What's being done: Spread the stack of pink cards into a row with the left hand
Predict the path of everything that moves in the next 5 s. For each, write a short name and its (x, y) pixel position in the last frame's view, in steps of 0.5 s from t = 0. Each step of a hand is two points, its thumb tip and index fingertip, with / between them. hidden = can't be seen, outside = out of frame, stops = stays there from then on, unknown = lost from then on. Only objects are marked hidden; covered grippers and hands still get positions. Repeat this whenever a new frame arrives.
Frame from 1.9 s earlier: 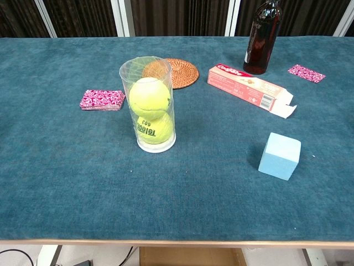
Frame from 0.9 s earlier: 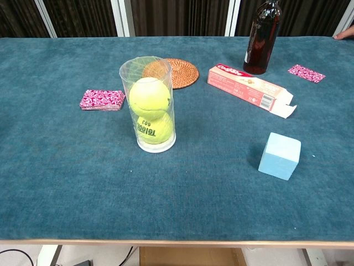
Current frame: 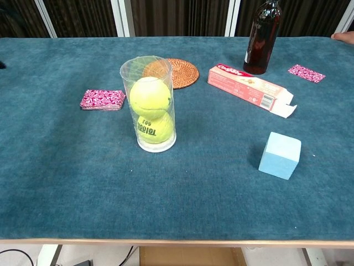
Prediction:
pink patterned card packet: (103, 99) (103, 99) (103, 99) (103, 99) (103, 99) (103, 98) (103, 97) (102, 95) (101, 93) (92, 97) (72, 115)
pink patterned card packet: (103, 100) (103, 100) (103, 100) (103, 100) (103, 100) (103, 99) (103, 99) (102, 97) (101, 95) (92, 99) (73, 116)
left robot hand: (4, 67)/(26, 30) (76, 98)/(93, 68) (88, 106)/(103, 80) (98, 109)/(111, 86) (97, 112)/(109, 90) (98, 108)/(108, 90) (98, 109)/(107, 89) (98, 106)/(107, 88) (97, 104)/(106, 85) (87, 109)/(98, 89) (63, 128)/(80, 105)

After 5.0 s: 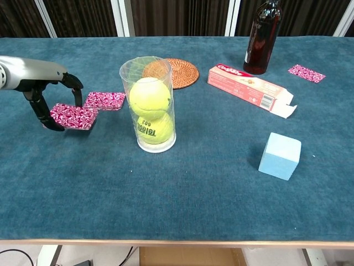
pink patterned card packet: (71, 116) (77, 122) (83, 121) (85, 122) (86, 123) (86, 123) (86, 123) (86, 121) (89, 102) (100, 76) (107, 69)
pink patterned card packet: (71, 117) (77, 123) (83, 122) (85, 123) stops
single pink patterned card: (306, 74) (306, 74) (306, 74) (306, 74) (306, 74) (306, 74) (306, 74) (306, 74) (306, 74) (308, 74) (314, 73)
left robot hand: (62, 129)/(79, 106) (69, 134)/(84, 112) (76, 134)/(89, 111) (79, 135)/(92, 112) (78, 135)/(90, 113) (78, 135)/(90, 113) (77, 134)/(89, 112) (77, 132)/(88, 110) (80, 112)/(91, 91) (93, 86)/(102, 67) (100, 78)/(108, 61)
human hand on the right: outside outside outside outside outside outside outside outside (337, 72)/(298, 59) (332, 78)/(293, 63) outside

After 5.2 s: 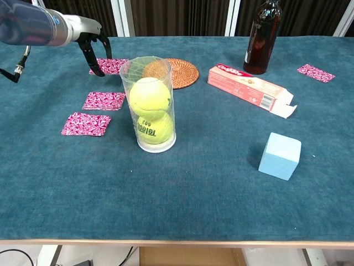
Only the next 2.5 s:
pink patterned card packet: (109, 66) (110, 77) (116, 80) stops
left robot hand: (103, 75)/(110, 59) (104, 85)/(110, 70) (109, 89)/(116, 72) (109, 79)/(118, 60) outside outside

